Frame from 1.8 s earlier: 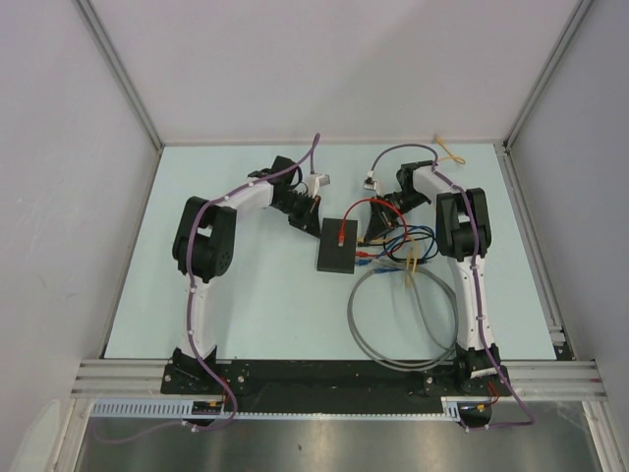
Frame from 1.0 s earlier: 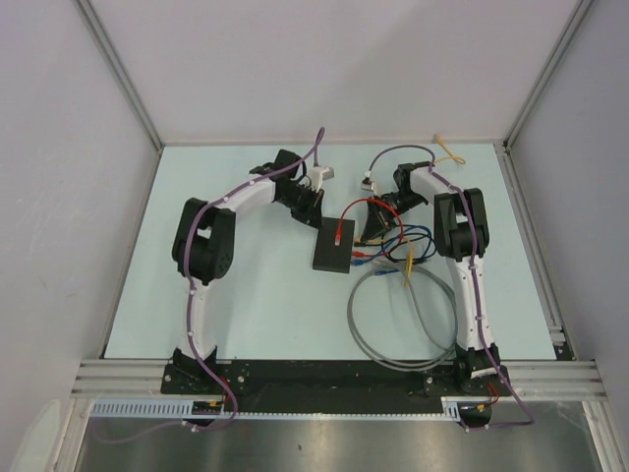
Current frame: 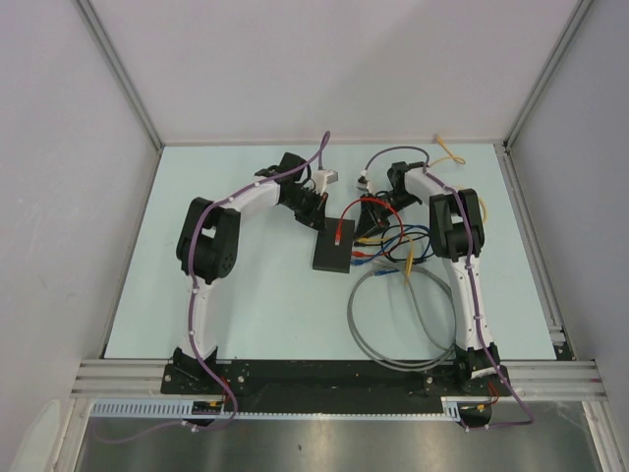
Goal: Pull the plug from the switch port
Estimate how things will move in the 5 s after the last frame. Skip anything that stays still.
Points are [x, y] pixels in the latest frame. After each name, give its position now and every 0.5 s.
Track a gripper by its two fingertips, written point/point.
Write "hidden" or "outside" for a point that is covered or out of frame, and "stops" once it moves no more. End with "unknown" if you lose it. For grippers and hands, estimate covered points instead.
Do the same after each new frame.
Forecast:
yellow ethernet cable: [402, 255] [402, 255] [402, 255] [402, 255] [402, 255] [402, 255] [405, 255] [406, 252] [409, 234] stops
robot's right gripper: [354, 239]/[356, 241] [355, 241]/[356, 241] [355, 241]/[356, 241] [355, 239]/[356, 240] [357, 239]/[358, 239] [357, 239]/[358, 240] [365, 238]/[365, 239] [368, 234]/[369, 234] [382, 189]/[383, 189] [404, 174]/[411, 175] [427, 171]/[437, 170]

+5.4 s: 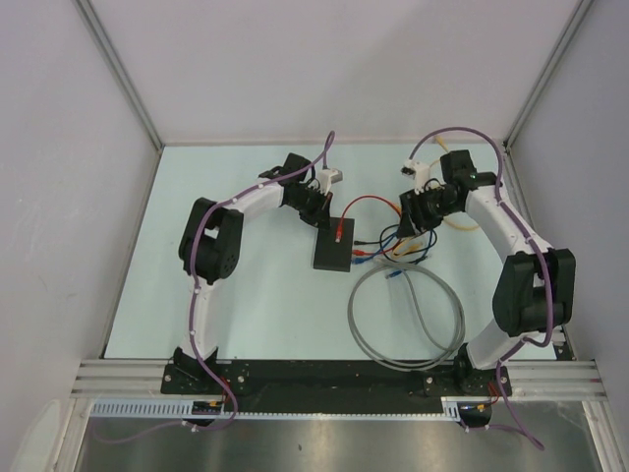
robot's right gripper: [398, 235]/[408, 230] [405, 237]/[418, 239] [429, 240]/[444, 244] [455, 223]/[467, 228] [404, 189]/[415, 190] [364, 219]/[370, 219] [359, 236]/[363, 238] [354, 242]/[357, 243] stops

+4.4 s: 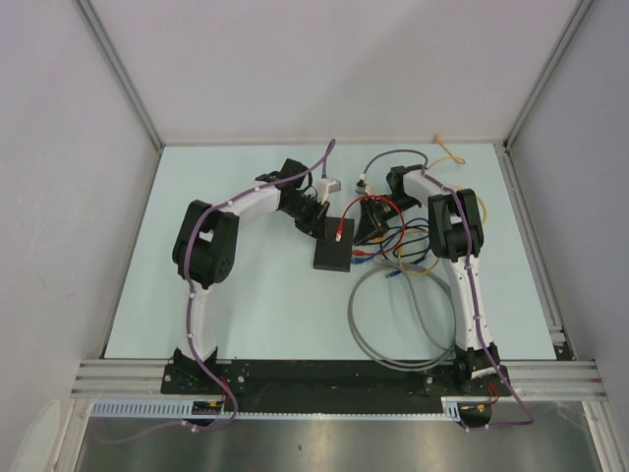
robot's right gripper: [354, 244]/[356, 244] [354, 244]/[355, 244] [354, 244]/[355, 245] [355, 244]/[355, 245] [355, 245]/[356, 245] [355, 244]/[356, 244] [356, 245]/[357, 245] [362, 244]/[363, 245] [378, 211]/[378, 211] [431, 182]/[434, 182] [411, 170]/[419, 169]

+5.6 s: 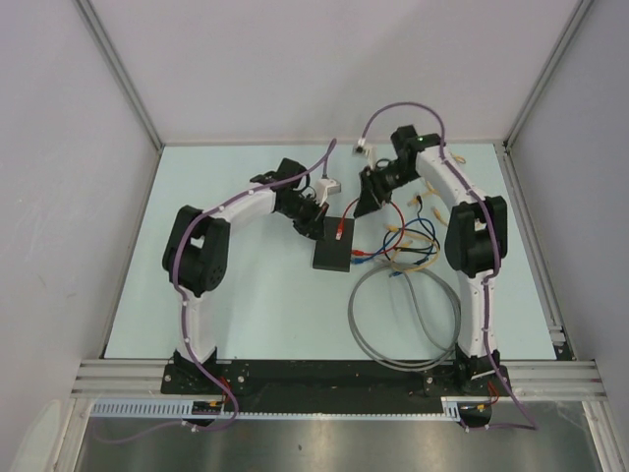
robot's right gripper: [355, 215]/[358, 211] [361, 245]/[367, 238] [355, 248]/[361, 245] [353, 250]/[356, 248] stops

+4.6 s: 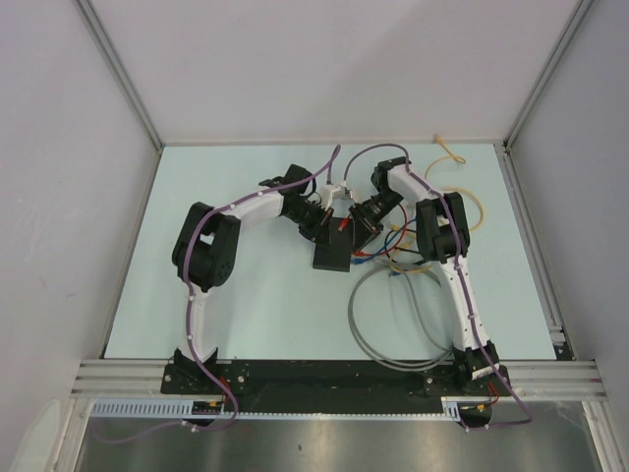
robot's right gripper: [355, 251]/[356, 251] [355, 251]/[356, 251] [357, 249]/[358, 249] [361, 243]/[363, 243] [352, 245]/[355, 244] [352, 251]/[354, 251] [353, 251]/[354, 252] [354, 253]/[354, 253] [355, 252]/[355, 252] [356, 252]/[356, 252] [368, 252]/[368, 252]

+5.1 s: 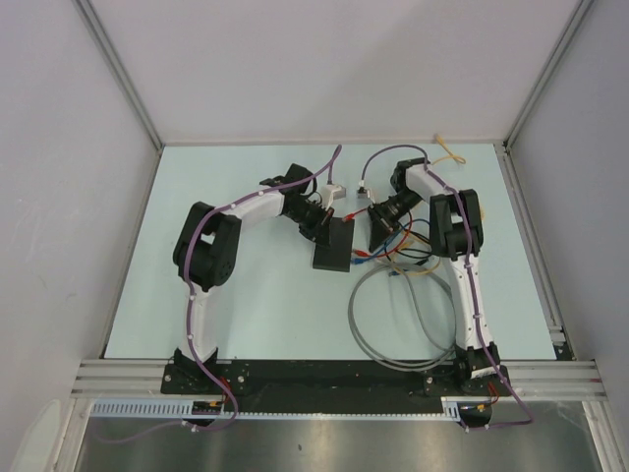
black network switch: [333, 245] [333, 245] [333, 245] [333, 245] [333, 245] [333, 245] [334, 244] [334, 234] [334, 228] stops
red ethernet cable: [385, 225] [392, 217] [392, 218] [394, 219] [412, 211] [418, 217] stops
robot's left gripper: [330, 247]/[330, 247] [330, 247]/[330, 247] [332, 246]/[332, 246] [333, 246]/[333, 246] [332, 245]/[332, 245] [317, 251]/[318, 252] [320, 270]/[320, 270] [317, 249]/[317, 249] [321, 239]/[321, 239] [327, 237]/[327, 237] [327, 236]/[327, 236]
robot's right gripper: [370, 251]/[370, 251] [375, 217]/[377, 216] [393, 195]/[403, 190] [409, 220]/[413, 219] [431, 200]/[440, 194] [391, 173]/[407, 162] [363, 213]/[368, 212] [363, 212]/[373, 212] [358, 227]/[364, 228] [356, 234]/[360, 234] [351, 239]/[354, 239]

